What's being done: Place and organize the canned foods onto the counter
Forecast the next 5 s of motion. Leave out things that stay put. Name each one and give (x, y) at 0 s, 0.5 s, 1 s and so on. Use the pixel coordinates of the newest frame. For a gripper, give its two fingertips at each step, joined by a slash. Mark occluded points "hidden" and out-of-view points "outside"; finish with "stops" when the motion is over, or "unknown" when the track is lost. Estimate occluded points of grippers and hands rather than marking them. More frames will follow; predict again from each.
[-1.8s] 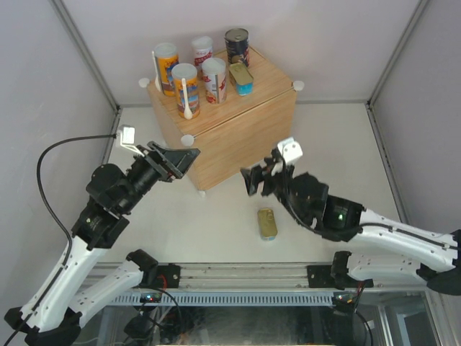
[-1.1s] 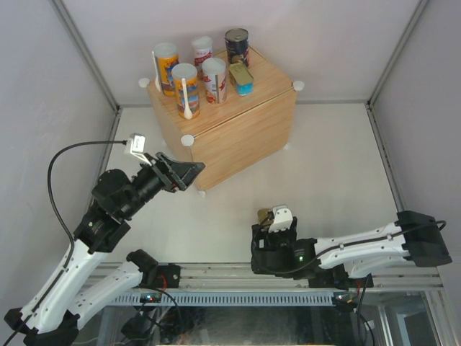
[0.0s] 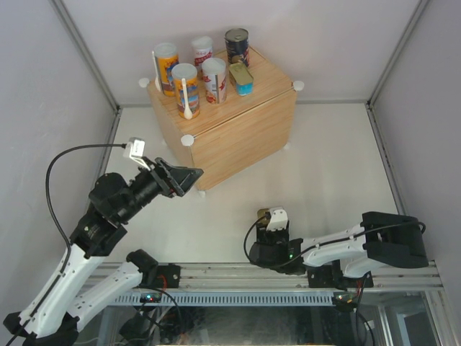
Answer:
gold and blue rectangular tin: (267, 224) (267, 200) (267, 176) (268, 151) (270, 120) (273, 89) (269, 70) (265, 66) stops
robot's left gripper: (189, 168)/(202, 170) (186, 168)/(199, 169) (184, 165)/(197, 166) (182, 163)/(195, 165) (183, 162)/(197, 164) (184, 159)/(199, 160) (186, 156)/(200, 157) stops
robot's right gripper: (260, 229)/(274, 227) (258, 228)/(273, 224) (251, 205)/(267, 199) (262, 157)/(279, 152) (271, 114)/(288, 109) (269, 88)/(284, 83) (264, 71)/(279, 67) (261, 69)/(275, 65) (258, 70)/(271, 66) stops

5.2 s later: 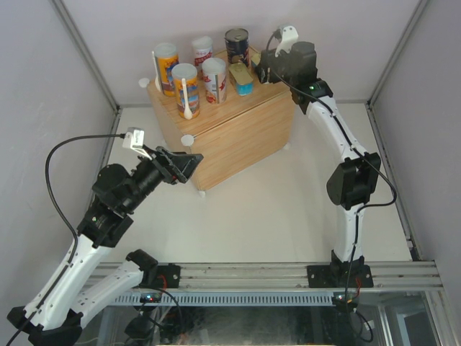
robot's left gripper: (187, 153)/(201, 154) (186, 152)/(200, 154) (183, 152)/(196, 155) (183, 153)/(196, 156) (183, 153)/(196, 156) (183, 153)/(196, 155) (184, 153)/(198, 155) (186, 152)/(200, 154) (186, 151)/(200, 152) (186, 149)/(200, 151) (151, 149)/(170, 146)
robot's right gripper: (257, 68)/(271, 64) (258, 59)/(273, 54) (240, 75)/(246, 72) (237, 84)/(239, 83) (239, 83)/(241, 82) (234, 84)/(236, 83) (234, 88)/(236, 87) (233, 88)/(235, 86) (236, 85)/(239, 84) (231, 88)/(235, 86) (251, 101)/(266, 95)

